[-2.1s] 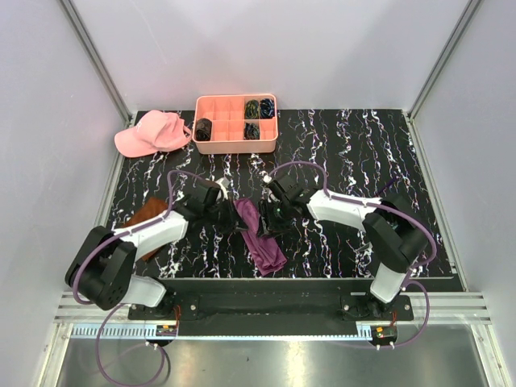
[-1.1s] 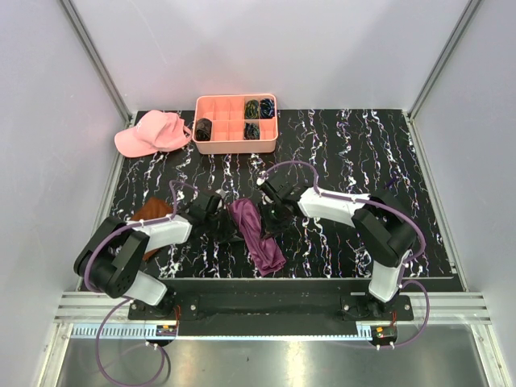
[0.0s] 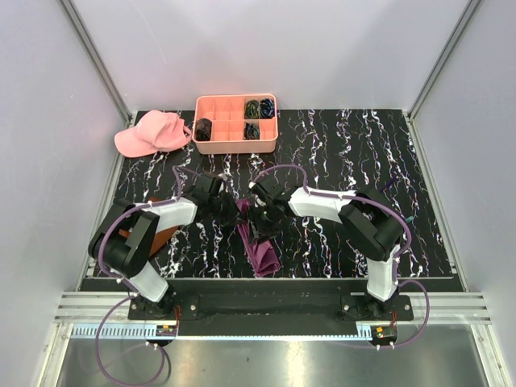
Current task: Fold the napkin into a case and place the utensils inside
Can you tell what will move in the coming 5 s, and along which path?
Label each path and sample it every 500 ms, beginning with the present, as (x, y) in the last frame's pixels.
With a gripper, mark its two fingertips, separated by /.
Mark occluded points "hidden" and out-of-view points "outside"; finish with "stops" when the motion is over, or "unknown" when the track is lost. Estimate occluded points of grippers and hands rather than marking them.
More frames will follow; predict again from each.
purple cloth napkin: (255, 237) (253, 237) (250, 237) (250, 238) (249, 239) (249, 241) (249, 241) (249, 241) (244, 241) (225, 243) (230, 245)
robot's left gripper: (246, 220)/(246, 220) (239, 221)/(239, 221) (234, 221)/(234, 221) (231, 217)/(232, 216) (193, 198)/(196, 195) (187, 214)/(189, 212) (187, 216)/(189, 214) (188, 217)/(190, 215) (187, 218)/(189, 216) (187, 220)/(188, 219) (193, 220)/(194, 219)
robot's right gripper: (250, 243)/(258, 243) (249, 232)/(256, 232) (252, 242)/(254, 242) (248, 239)/(259, 238) (236, 233)/(251, 226) (238, 244)/(252, 234) (238, 245)/(252, 234) (237, 249)/(248, 240) (243, 242)/(243, 242) (226, 237)/(226, 237) (228, 242)/(228, 242)

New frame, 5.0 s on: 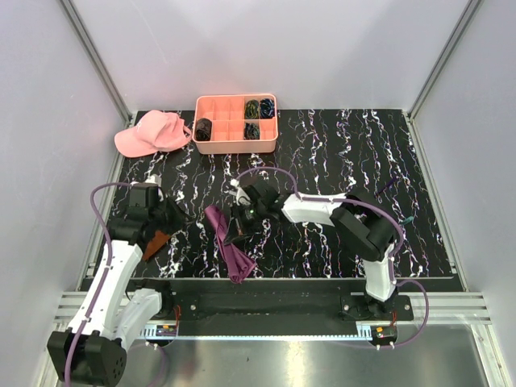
purple cloth napkin: (229, 245) (241, 240) (243, 238) (244, 233) (243, 225) (242, 223) (245, 223) (237, 222) (233, 222) (227, 216) (225, 214)
robot's left gripper: (191, 220)/(192, 220) (213, 222)/(215, 221) (232, 217)/(234, 216) (237, 211)/(238, 210) (232, 200)/(235, 198) (230, 204)/(232, 203) (225, 230)/(228, 227) (220, 238)/(225, 234) (213, 239)/(213, 239) (209, 247)/(209, 247) (211, 229)/(214, 227)
robot's right gripper: (226, 242)/(226, 242) (255, 229)/(263, 233) (246, 248)/(252, 247) (256, 266)/(259, 266) (262, 257)/(264, 257) (258, 262)/(260, 262) (272, 226)/(276, 227) (277, 201)/(284, 202) (254, 216)/(260, 219) (237, 191)/(243, 193) (245, 195)/(258, 199)

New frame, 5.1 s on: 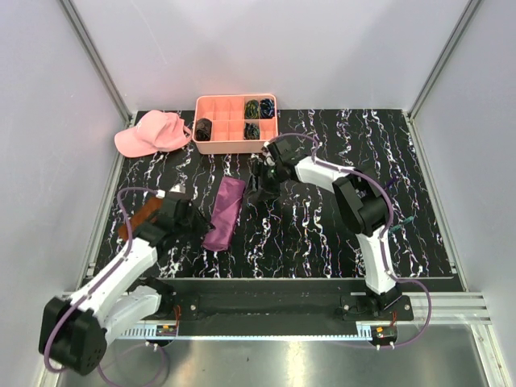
purple metallic spoon: (376, 196) (376, 196) (376, 196) (329, 178) (282, 160) (271, 176) (263, 175) (263, 173) (260, 174) (256, 176) (242, 158)
robot's left gripper: (211, 228)/(214, 227) (216, 244)/(219, 242) (226, 223)/(236, 219) (236, 198)/(247, 195) (246, 182)/(247, 170) (255, 183)/(247, 165) (243, 165)/(251, 152) (237, 179)/(249, 175) (245, 181)/(249, 180) (246, 180)/(246, 180) (228, 167)/(228, 167)
robot's right gripper: (246, 196)/(258, 199) (319, 167)/(338, 181) (361, 190)/(376, 203) (352, 187)/(352, 187) (291, 169)/(291, 169) (270, 175)/(270, 175) (272, 176)/(272, 176) (269, 173)/(269, 173) (267, 173)/(267, 173) (264, 177)/(266, 172) (256, 160)/(283, 156)

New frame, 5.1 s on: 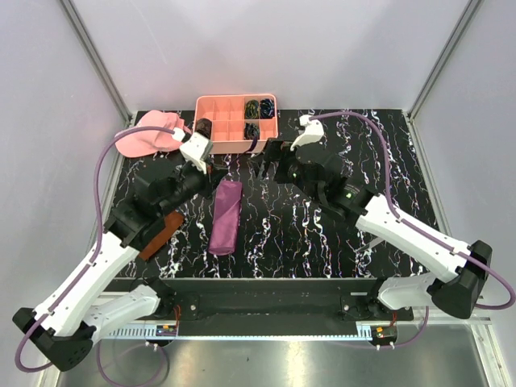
purple metallic spoon: (240, 156) (235, 152) (234, 153) (239, 153) (244, 157) (238, 166) (237, 171) (229, 177) (228, 187) (229, 192) (227, 183)
robot's left gripper: (227, 168)/(227, 168) (220, 165)/(220, 165) (218, 165)/(218, 165) (220, 169)/(223, 171) (206, 182)/(228, 191) (236, 193)/(243, 193) (225, 192)/(236, 194) (233, 197)/(240, 196) (238, 205)/(238, 205) (238, 211)/(238, 211) (222, 204)/(230, 203)
robot's right gripper: (253, 160)/(279, 160) (232, 159)/(248, 171) (235, 155)/(250, 170) (228, 146)/(228, 146) (237, 158)/(237, 158) (226, 159)/(226, 159) (226, 164)/(226, 164) (218, 169)/(218, 169) (223, 162)/(229, 162) (230, 164)/(233, 163) (232, 161)/(232, 161)

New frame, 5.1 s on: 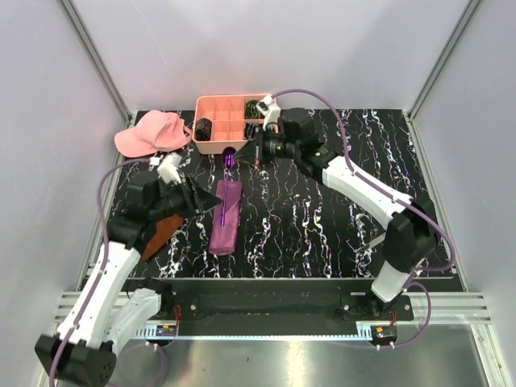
purple metallic spoon: (227, 182) (227, 175) (228, 168) (230, 171) (227, 180) (224, 188) (222, 196) (221, 204) (221, 209) (223, 212) (224, 214)
robot's left gripper: (213, 202)/(222, 200) (208, 231)/(208, 231) (213, 232)/(213, 232) (215, 235)/(215, 235) (214, 240)/(214, 240) (215, 245)/(215, 245) (215, 247)/(215, 247) (214, 247)/(214, 247) (214, 246)/(214, 246) (214, 233)/(217, 231) (221, 223)/(226, 221)
robot's right gripper: (234, 157)/(234, 157) (236, 154)/(236, 154) (236, 150)/(236, 150) (236, 152)/(236, 152) (232, 162)/(232, 162) (232, 168)/(232, 168) (227, 179)/(227, 179) (226, 187)/(226, 187) (227, 193)/(227, 193) (225, 189)/(243, 188) (344, 194)/(365, 211)

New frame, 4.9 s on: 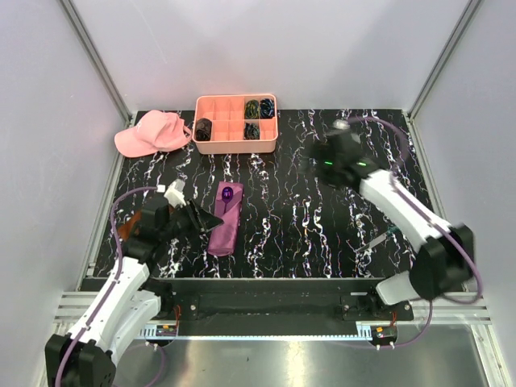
teal-handled knife: (385, 235) (377, 231) (369, 227) (313, 206) (277, 211) (278, 221) (277, 213) (237, 184) (233, 180) (229, 176) (226, 173)
robot's left gripper: (217, 223)/(223, 220) (228, 221)/(233, 220) (231, 222)/(236, 221) (241, 209)/(247, 207) (251, 193)/(256, 191) (258, 203)/(261, 201) (253, 199)/(253, 199) (218, 185)/(218, 185) (207, 180)/(207, 180) stops
robot's right gripper: (299, 172)/(322, 182) (388, 226)/(402, 248) (388, 218)/(389, 218) (318, 179)/(318, 179) (265, 199)/(265, 199) (260, 209)/(260, 209) (259, 205)/(274, 190) (258, 160)/(274, 173) (244, 161)/(255, 177) (230, 164)/(240, 180) (232, 165)/(237, 174)

